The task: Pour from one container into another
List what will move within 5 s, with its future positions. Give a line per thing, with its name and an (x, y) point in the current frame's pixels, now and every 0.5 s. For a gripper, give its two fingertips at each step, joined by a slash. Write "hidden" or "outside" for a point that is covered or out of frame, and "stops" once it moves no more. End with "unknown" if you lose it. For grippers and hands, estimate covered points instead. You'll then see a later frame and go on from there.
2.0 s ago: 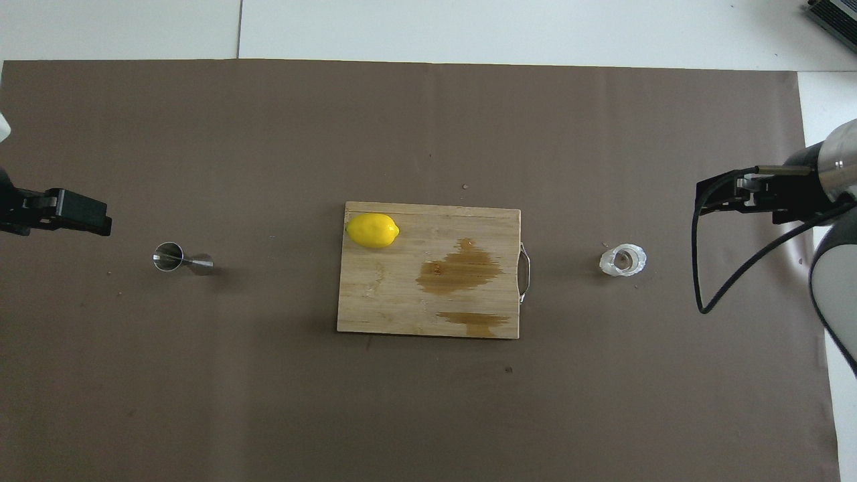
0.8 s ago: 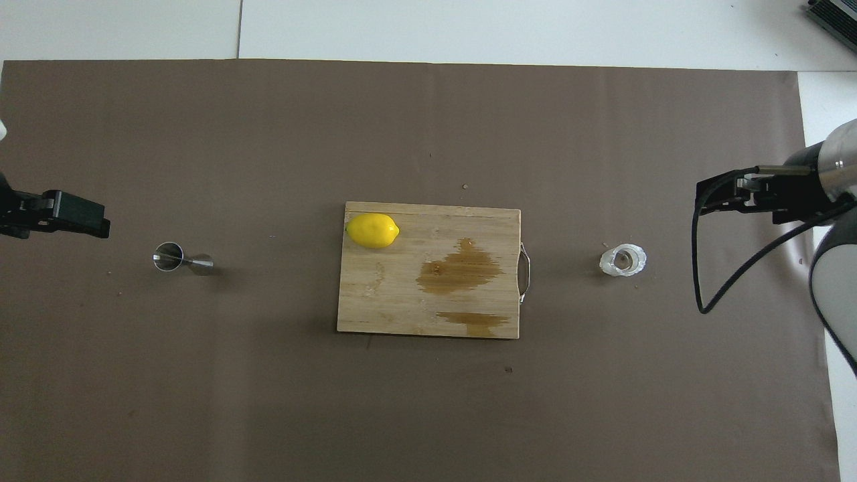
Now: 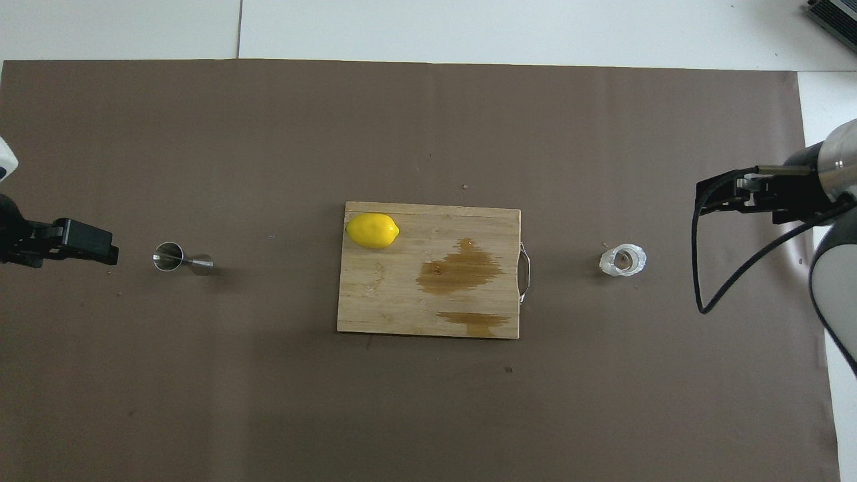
robot's left gripper: (109, 255)/(38, 258) (108, 256)/(35, 258) (131, 241)/(65, 242) (147, 225)/(96, 237) (155, 213)/(115, 238) (172, 233)/(139, 272) (183, 236)/(155, 282) (183, 239)/(157, 285) (184, 238)/(159, 285) stops

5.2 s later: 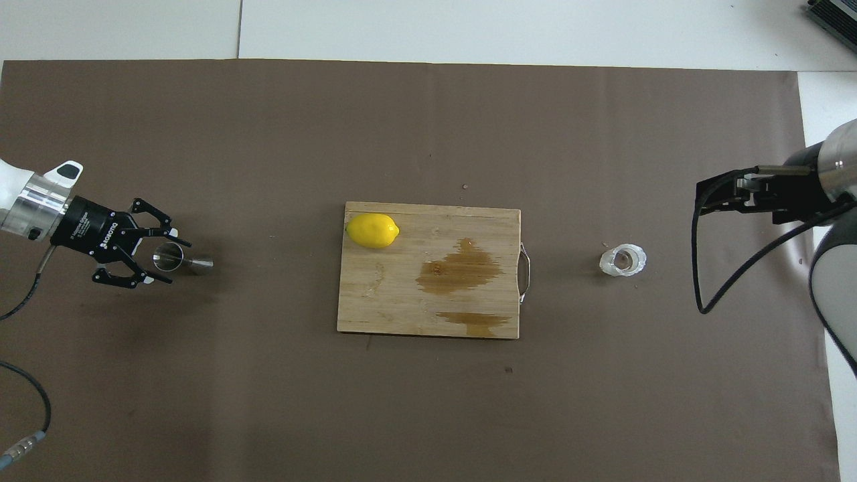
steel jigger: (182, 260) (181, 260) (181, 260) (182, 259) (182, 255) (182, 248) (216, 238) (290, 222) (373, 209) (425, 215) (446, 228)
robot's left gripper: (187, 244)/(169, 278) (186, 248)/(173, 274) (186, 249)/(174, 273) (188, 249)/(176, 273) (198, 250)/(189, 266) (199, 250)/(193, 263) (241, 242)/(237, 250) (309, 224)/(306, 233) (404, 205)/(403, 214) (464, 210)/(465, 218) (469, 217)/(470, 225)

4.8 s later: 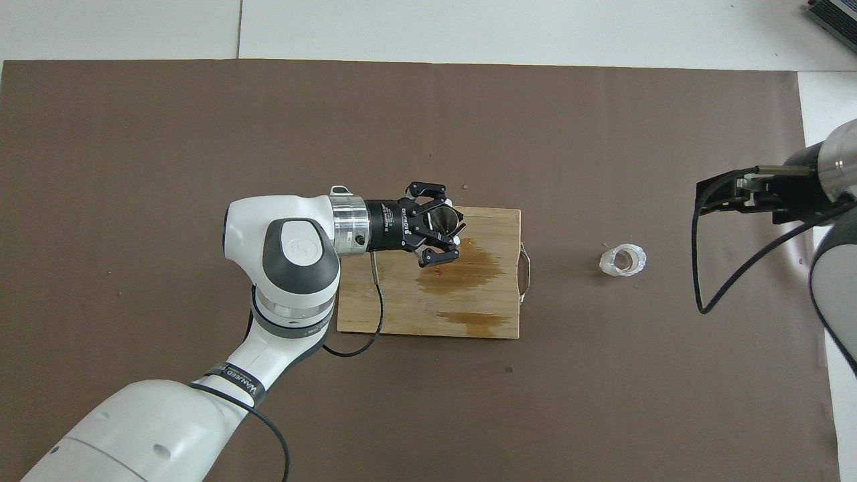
steel jigger: (443, 222) (450, 235) (447, 240) (454, 247) stops
robot's left gripper: (467, 214)/(469, 222) (471, 226)/(473, 234) (467, 230)/(470, 238) (459, 213)/(469, 257) (474, 215)/(482, 267) (457, 219)/(453, 277) (382, 222)/(359, 277) (323, 231)/(277, 272) (292, 225)/(232, 252) (220, 219)/(150, 228) (128, 211)/(57, 218)
robot's right gripper: (775, 214)/(702, 206) (775, 214)/(702, 206) (775, 214)/(702, 206) (775, 214)/(702, 206) (782, 214)/(708, 205) (770, 212)/(697, 205) (699, 213)/(628, 207) (709, 226)/(651, 243) (694, 227)/(669, 276) (663, 223)/(661, 274) (644, 226)/(652, 274)

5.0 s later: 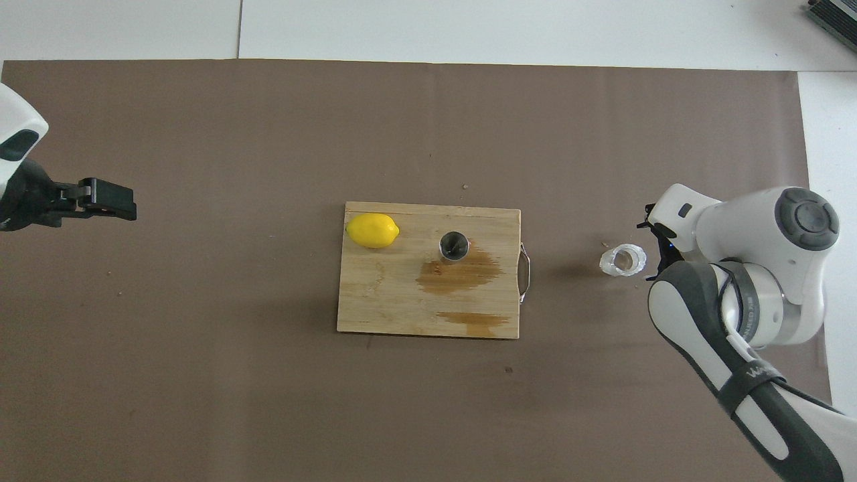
small clear glass cup: (623, 260) (623, 260) (622, 259) (617, 254) (600, 243) (556, 232) (558, 233) (539, 226) (502, 224) hidden hidden
robot's left gripper: (130, 211)/(58, 218) (113, 212)/(40, 221) (117, 217)/(45, 226) (118, 224)/(46, 233) (118, 226)/(46, 234) (127, 226)/(54, 233) (115, 219)/(41, 228) (99, 223)/(24, 233) stops
robot's right gripper: (643, 225)/(652, 273) (630, 231)/(638, 277) (626, 237)/(631, 277) (626, 242)/(629, 263) (607, 231)/(608, 247) (571, 228)/(571, 231) (575, 230)/(575, 233) (559, 223)/(559, 226) (525, 216)/(525, 219) (507, 222)/(508, 225) (512, 218)/(512, 221)

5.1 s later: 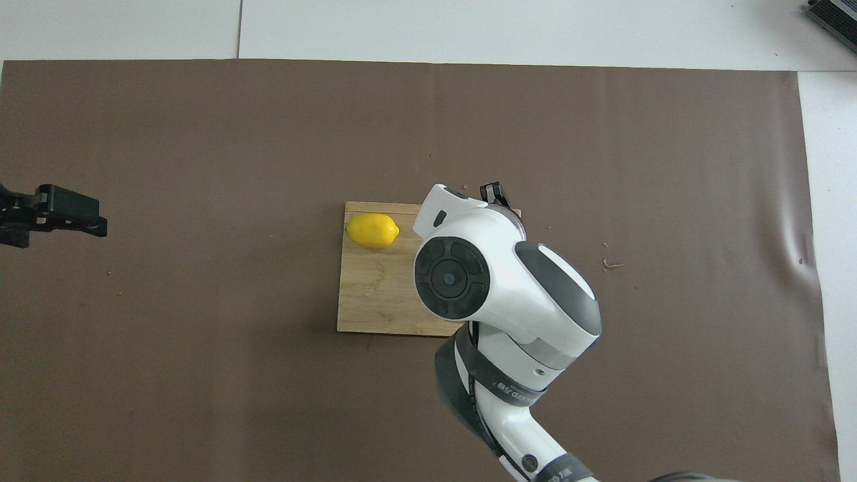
robot's right gripper: (510, 216)/(511, 219) (507, 211)/(508, 214) (499, 215)/(500, 217) (504, 213)/(505, 216) (496, 209)/(497, 212) (498, 207)/(500, 210) (494, 212)/(496, 215) (499, 211)/(501, 213) (511, 220)/(512, 223) (537, 221)/(538, 224) (577, 220)/(578, 222)

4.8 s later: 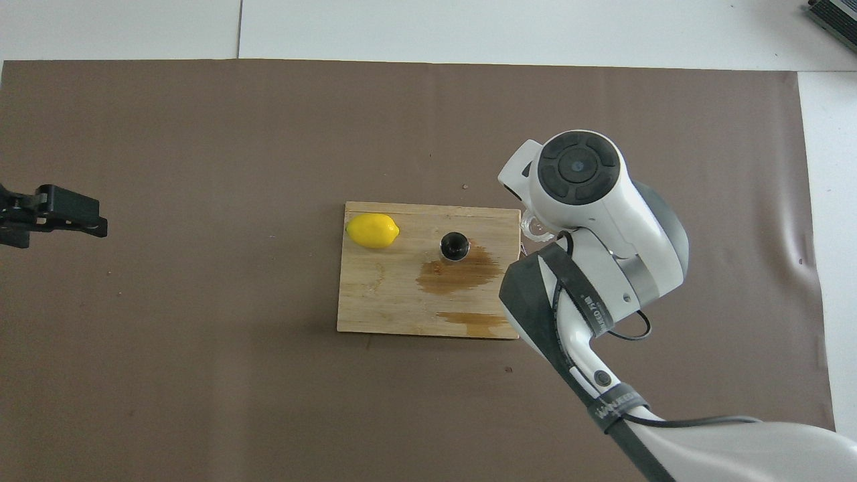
small clear glass cup: (540, 224) (601, 224) (637, 241) (646, 257) (650, 263) stops
robot's right gripper: (563, 220)/(564, 223) (619, 220)/(619, 222) (655, 237)/(656, 239) (663, 252)/(665, 257) (667, 235)/(677, 275) (695, 204)/(702, 257) (731, 160)/(706, 216) (725, 165)/(670, 199) (778, 196)/(706, 199) (800, 200)/(722, 194) (796, 206)/(721, 199)

